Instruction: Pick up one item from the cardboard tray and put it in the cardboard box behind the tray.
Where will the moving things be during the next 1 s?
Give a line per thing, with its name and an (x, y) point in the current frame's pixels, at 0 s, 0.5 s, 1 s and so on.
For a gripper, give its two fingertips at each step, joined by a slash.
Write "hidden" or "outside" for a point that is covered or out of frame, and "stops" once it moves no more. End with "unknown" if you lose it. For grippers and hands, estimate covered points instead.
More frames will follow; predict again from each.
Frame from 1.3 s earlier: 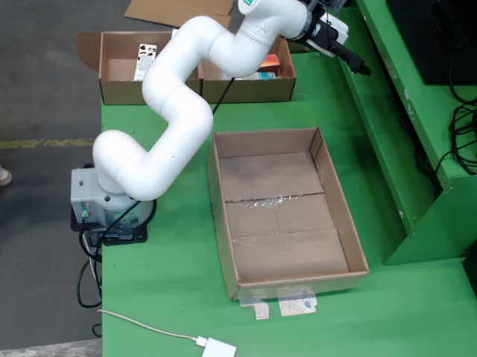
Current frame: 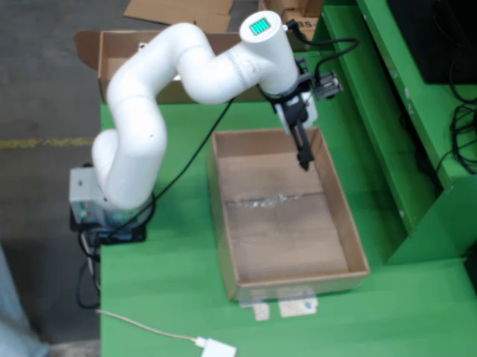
black robot gripper: (307, 170)/(306, 167) (269, 189)/(268, 184) (250, 196)/(250, 191)

